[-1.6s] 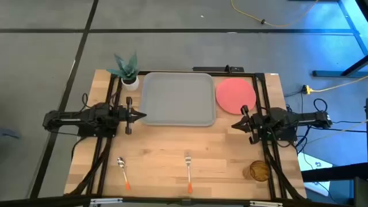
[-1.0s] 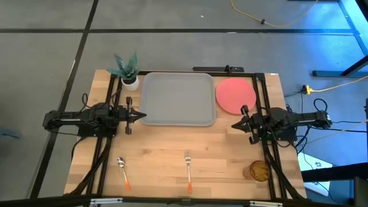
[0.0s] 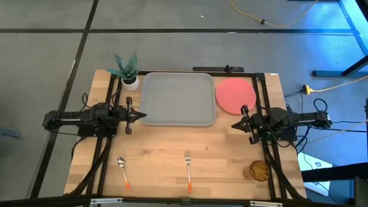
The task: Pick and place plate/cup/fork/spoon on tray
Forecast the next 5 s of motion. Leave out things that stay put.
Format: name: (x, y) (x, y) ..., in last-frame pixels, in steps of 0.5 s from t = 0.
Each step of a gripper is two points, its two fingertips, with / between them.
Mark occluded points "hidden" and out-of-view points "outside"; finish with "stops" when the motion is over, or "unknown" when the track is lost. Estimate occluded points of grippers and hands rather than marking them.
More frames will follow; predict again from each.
robot's left gripper: (147, 115)/(147, 115) (147, 115)/(147, 115) (141, 106)/(141, 106) (142, 101)/(142, 101) (147, 105)/(147, 105) (150, 103)/(150, 103) (152, 105)/(152, 105) (158, 106)/(158, 106) (165, 102)/(165, 102) (165, 107)/(165, 107) (168, 113)/(168, 113)
robot's right gripper: (231, 127)/(231, 126) (231, 127)/(231, 126) (231, 127)/(231, 126) (231, 127)/(231, 126) (231, 127)/(231, 126) (231, 127)/(231, 126) (231, 123)/(230, 122) (233, 119)/(233, 118) (230, 118)/(230, 117) stops

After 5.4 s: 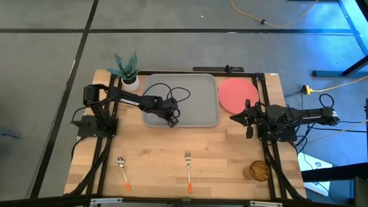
gray tray: (182, 101) (182, 108) (181, 113) (180, 116) (179, 116) (179, 116) (179, 121) stops
robot's left gripper: (171, 118)/(171, 118) (172, 126)/(172, 126) (170, 132)/(170, 132) (172, 134)/(172, 134) (188, 118)/(188, 118) (190, 121)/(190, 121) (190, 130)/(190, 130) (192, 129)/(192, 129) (197, 126)/(197, 126) (195, 120)/(195, 120) (180, 114)/(180, 114)
robot's right gripper: (230, 118)/(230, 117) (230, 118)/(230, 117) (230, 118)/(230, 117) (230, 118)/(230, 117) (230, 116)/(230, 115) (230, 115)/(230, 115) (230, 115)/(230, 115) (230, 117)/(230, 116) (233, 110)/(233, 110) (232, 111)/(232, 111) (240, 118)/(240, 118)

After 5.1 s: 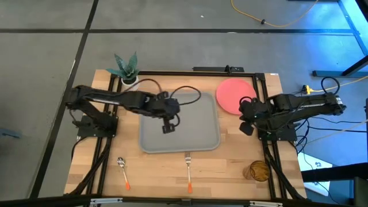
robot's left gripper: (176, 114)/(176, 114) (163, 124)/(163, 124) (162, 127)/(162, 127) (162, 127)/(162, 127) stops
robot's right gripper: (240, 119)/(240, 119) (237, 119)/(238, 118) (228, 119)/(230, 116) (236, 133)/(236, 131) (224, 113)/(225, 111) (224, 114)/(225, 112) (223, 112)/(225, 110) (224, 109)/(225, 108) (223, 109)/(224, 107) (223, 108)/(225, 106) (224, 106)/(225, 105)

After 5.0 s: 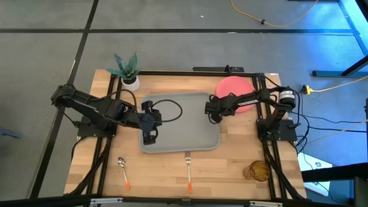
pink plate: (236, 94) (236, 93) (228, 90) (201, 104) (187, 114) (181, 120) stops
robot's left gripper: (162, 124)/(162, 124) (162, 124)/(162, 124) (162, 124)/(162, 124) (162, 125)/(162, 125) (157, 126)/(157, 126) (156, 126)/(156, 126) (156, 126)/(156, 126) (155, 126)/(155, 126) (147, 121)/(147, 121) (148, 122)/(148, 122) (152, 121)/(152, 121)
robot's right gripper: (224, 106)/(225, 105) (225, 103)/(225, 103) (218, 102)/(218, 102) (199, 118)/(199, 118) (188, 131)/(188, 131) (183, 139)/(183, 139) (184, 141)/(184, 139) (184, 141)/(184, 138) (195, 124)/(195, 124) (203, 112)/(203, 112) (200, 116)/(200, 116)

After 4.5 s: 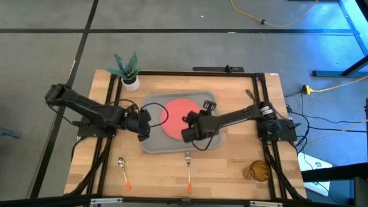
robot's left gripper: (148, 122)/(148, 122) (152, 121)/(152, 121) (154, 120)/(154, 120) (155, 119)/(155, 119) (159, 119)/(159, 119) (159, 119)/(159, 119) (158, 119)/(158, 119) (163, 126)/(163, 126) (164, 131)/(164, 131) (163, 131)/(163, 131) (168, 137)/(168, 137)
robot's right gripper: (203, 112)/(203, 112) (200, 116)/(200, 116) (208, 112)/(208, 111) (213, 114)/(213, 114) (216, 118)/(217, 117) (216, 117)/(216, 117) (217, 118)/(217, 118) (228, 135)/(228, 134) (230, 140)/(230, 139) (246, 150)/(246, 149) (253, 158)/(253, 155)

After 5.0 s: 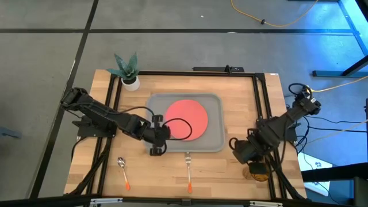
amber cup: (256, 171) (256, 171) (256, 171) (256, 171) (256, 171) (251, 165) (245, 157) (229, 132) (216, 105) (214, 97) (214, 96)
robot's left gripper: (168, 137)/(168, 137) (170, 138)/(170, 138) (170, 138)/(170, 138) (170, 138)/(170, 138) (170, 138)/(170, 138) (171, 138)/(171, 138) (171, 138)/(171, 138) (171, 139)/(171, 139) (170, 139)/(170, 139) (172, 133)/(172, 133) (174, 120)/(174, 120)
robot's right gripper: (253, 158)/(253, 155) (257, 161)/(256, 158) (256, 165)/(255, 162) (256, 164)/(255, 161) (256, 164)/(255, 161) (253, 161)/(253, 160) (247, 153)/(247, 153) (231, 125)/(231, 125) (219, 97)/(219, 97) (217, 90)/(217, 90) (218, 90)/(218, 90)

